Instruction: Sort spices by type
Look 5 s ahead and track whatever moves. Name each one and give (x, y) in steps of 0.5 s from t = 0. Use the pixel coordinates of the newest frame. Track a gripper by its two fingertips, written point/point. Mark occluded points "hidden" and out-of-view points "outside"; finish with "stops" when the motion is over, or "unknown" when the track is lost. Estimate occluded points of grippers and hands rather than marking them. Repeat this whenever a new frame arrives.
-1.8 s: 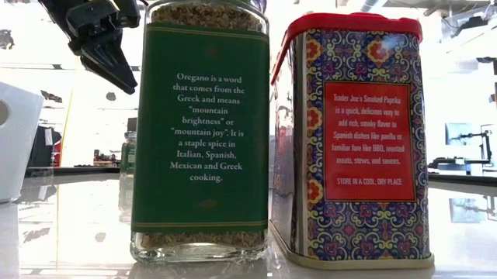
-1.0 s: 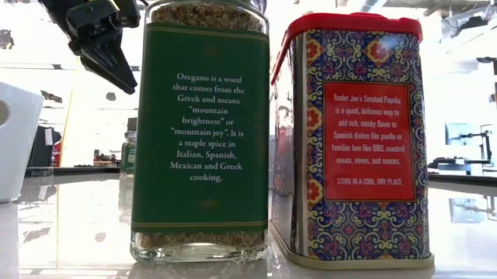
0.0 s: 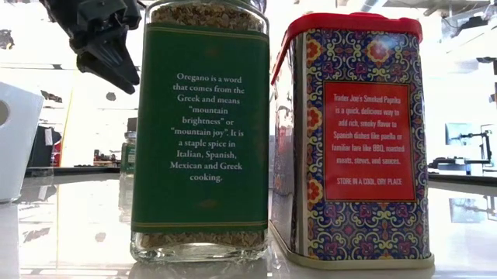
robot's left gripper: (135, 92)/(140, 84) (149, 86)/(156, 79) (170, 53)/(180, 47) (168, 52)/(182, 43) (165, 59)/(186, 45) (162, 70)/(183, 59) (150, 97)/(170, 87) (138, 120)/(156, 119) (136, 133)/(150, 133) (129, 141)/(142, 142) (124, 151)/(135, 153)
robot's right gripper: outside (387, 65)/(411, 77) (354, 71)/(381, 79) (347, 74)/(371, 80) (344, 74)/(364, 82) (350, 90)/(368, 103) (359, 113)/(378, 129) (348, 105)/(365, 123) stops

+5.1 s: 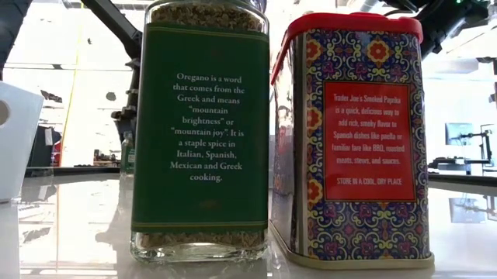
small glass spice jar with green label: (130, 153) (129, 147) (128, 143) hidden hidden hidden hidden hidden hidden hidden hidden
robot's left gripper: (124, 151)/(135, 153) (125, 151)/(132, 152) (130, 118)/(137, 117) (173, 63)/(181, 54) (225, 44)/(229, 32) (223, 103)/(222, 99) (224, 132)/(222, 129) (222, 143)/(221, 140) (215, 144)/(213, 141) (218, 144)/(217, 141) (219, 144)/(218, 141)
robot's right gripper: (347, 105)/(366, 123) (347, 105)/(366, 123) (347, 105)/(366, 123) (350, 108)/(368, 125) (354, 109)/(372, 125) (357, 111)/(374, 127) stops

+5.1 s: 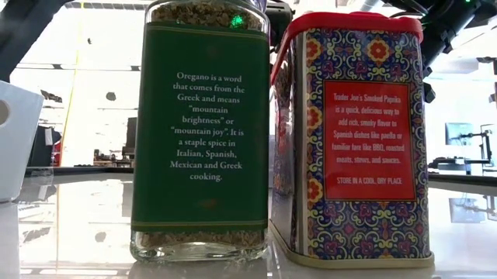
robot's left gripper: (219, 144)/(218, 141) (220, 144)/(219, 142) (218, 144)/(217, 142) (218, 145)/(217, 142) (218, 141)/(217, 137) (225, 110)/(225, 102) (229, 74)/(227, 62) (181, 65)/(175, 55) (153, 97)/(151, 94) (153, 97)/(153, 92) (154, 93)/(154, 87)
robot's right gripper: (359, 112)/(377, 129) (359, 112)/(377, 129) (359, 112)/(377, 129) (359, 112)/(377, 129) (359, 113)/(377, 129) (359, 113)/(377, 129) (358, 111)/(377, 129) (336, 92)/(357, 113) (315, 44)/(331, 62) (312, 60)/(327, 70) (322, 97)/(327, 100)

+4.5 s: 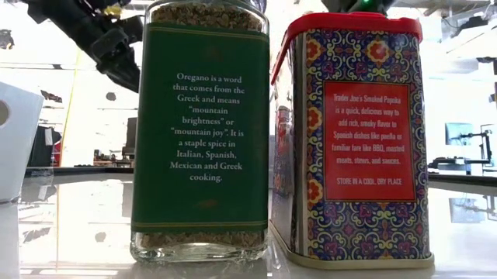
robot's left gripper: (153, 97)/(153, 92) (154, 93)/(154, 87) (154, 93)/(155, 87) (154, 94)/(155, 87) (152, 95)/(157, 85) (154, 94)/(157, 85) (158, 90)/(163, 79) (200, 64)/(200, 48) (242, 57)/(245, 42) (256, 44)/(260, 27) (259, 37)/(263, 19)
robot's right gripper: (312, 60)/(327, 70) (322, 97)/(327, 100) (368, 143)/(361, 144) (388, 161)/(374, 160) (389, 164)/(381, 163) (370, 127)/(366, 127) (307, 60)/(308, 65) (261, 55)/(264, 63) (258, 53)/(260, 61) (269, 45)/(269, 53) (261, 33)/(261, 42)

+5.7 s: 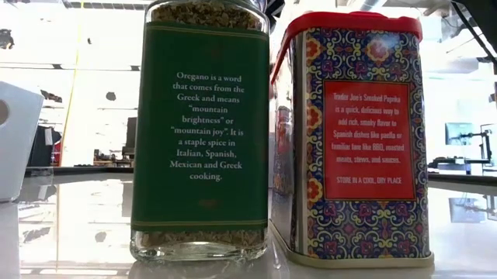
robot's left gripper: (254, 43)/(256, 34) (253, 45)/(255, 36) (250, 49)/(252, 41) (199, 24)/(201, 17) (174, 16)/(174, 4) outside outside outside outside outside (180, 1)/outside
robot's right gripper: (253, 27)/(253, 38) (257, 28)/(256, 40) (290, 25)/(286, 43) (331, 13)/(332, 30) outside/(261, 22) (180, 11)/(195, 36) outside/(181, 26) outside/(179, 20) (170, 2)/(176, 16) (170, 4)/(177, 18) (173, 12)/(180, 25)

